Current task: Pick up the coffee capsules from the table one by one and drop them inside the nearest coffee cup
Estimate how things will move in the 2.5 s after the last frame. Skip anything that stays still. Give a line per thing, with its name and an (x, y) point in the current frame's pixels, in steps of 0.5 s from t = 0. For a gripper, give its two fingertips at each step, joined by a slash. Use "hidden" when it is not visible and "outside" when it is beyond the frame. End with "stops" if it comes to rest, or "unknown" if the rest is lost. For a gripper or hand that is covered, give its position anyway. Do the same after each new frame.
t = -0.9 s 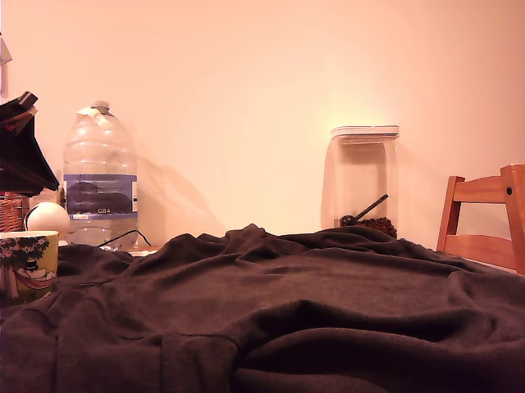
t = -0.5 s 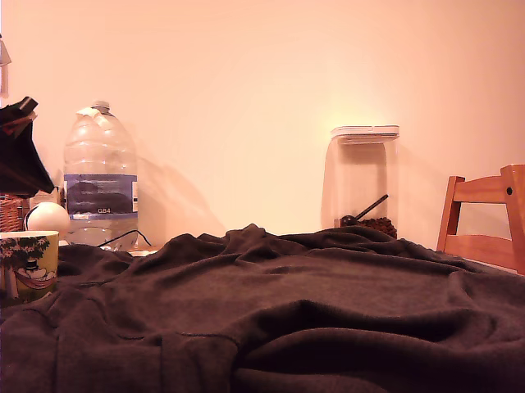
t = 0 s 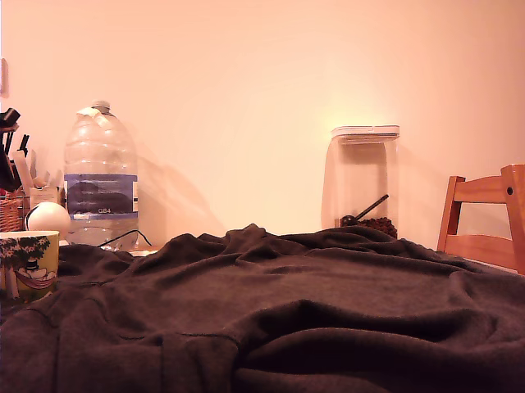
gripper: outside/(12, 187) outside/(16, 193) (29, 212)/(51, 209) (27, 227)/(49, 224) (15, 225)/(58, 221) (27, 186)/(52, 184)

